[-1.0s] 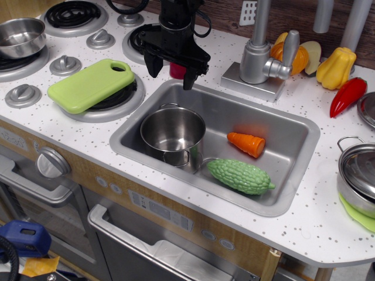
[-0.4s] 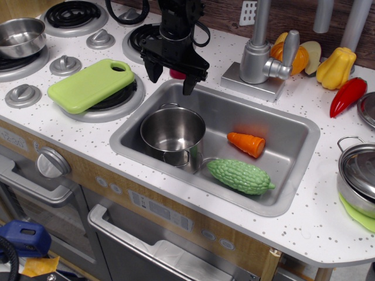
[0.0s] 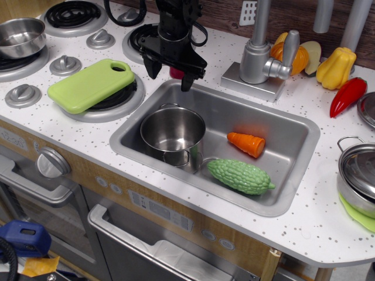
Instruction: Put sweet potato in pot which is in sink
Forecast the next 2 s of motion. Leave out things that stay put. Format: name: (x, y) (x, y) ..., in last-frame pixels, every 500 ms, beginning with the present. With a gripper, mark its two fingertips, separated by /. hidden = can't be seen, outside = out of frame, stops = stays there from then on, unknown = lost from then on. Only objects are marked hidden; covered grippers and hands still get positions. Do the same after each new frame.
dark red sweet potato piece: (179, 66) (178, 66) (177, 65) (176, 67) (175, 76)
black robot gripper: (154, 78)/(185, 91) (159, 68)/(188, 81) (163, 63)/(189, 75) (163, 66)/(188, 77) (160, 76)/(190, 88)

